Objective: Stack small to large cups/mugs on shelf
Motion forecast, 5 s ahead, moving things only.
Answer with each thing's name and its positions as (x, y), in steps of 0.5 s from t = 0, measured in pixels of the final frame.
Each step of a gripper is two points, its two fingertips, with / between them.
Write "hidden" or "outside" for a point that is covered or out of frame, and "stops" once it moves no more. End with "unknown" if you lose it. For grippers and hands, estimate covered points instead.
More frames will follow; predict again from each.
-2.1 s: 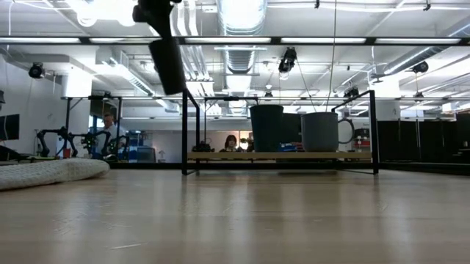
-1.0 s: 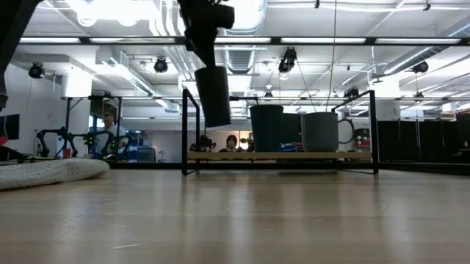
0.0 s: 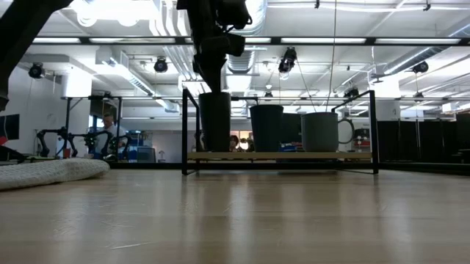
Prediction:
robot's left gripper: (215, 91)/(215, 91) (216, 93)/(216, 93) (220, 93)/(221, 92) (214, 53)/(216, 50) outside outside outside (138, 13)/(138, 7) (115, 30)/(113, 23) (116, 42)/(115, 36) (118, 63)/(117, 57)
robot's right gripper: outside outside outside outside outside outside outside outside (314, 16)/(313, 21) (328, 35)/(327, 40) (341, 41)/(340, 46)

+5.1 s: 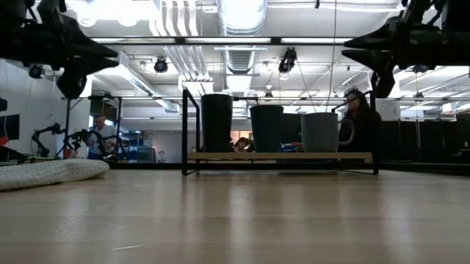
robot's left gripper: (118, 65)/(118, 59) (118, 74)/(118, 68) (119, 96)/(119, 90) (119, 97)/(119, 92) (119, 101)/(119, 96) (119, 104)/(119, 99) (123, 96)/(123, 91) (124, 95)/(124, 89) (127, 82)/(126, 76) stops
robot's right gripper: (342, 45)/(341, 51) (345, 55)/(344, 60) (345, 64)/(344, 69) (346, 84)/(346, 89) (349, 100)/(349, 104) (360, 127)/(361, 131) (360, 128)/(361, 132) (358, 112)/(358, 116) (360, 79)/(359, 84) (362, 68)/(361, 74) (362, 69)/(361, 75)

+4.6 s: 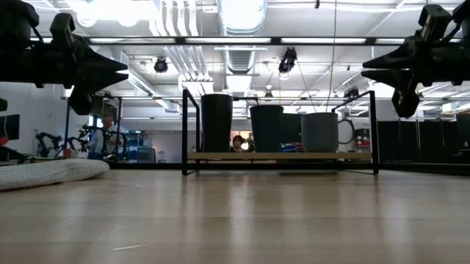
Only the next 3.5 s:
robot's left gripper: (127, 80)/(126, 74) (128, 84)/(127, 78) (128, 84)/(127, 78) (119, 71)/(115, 66) stops
robot's right gripper: (362, 68)/(361, 74) (362, 70)/(361, 75) (361, 74)/(360, 79) (371, 72)/(369, 77) stops

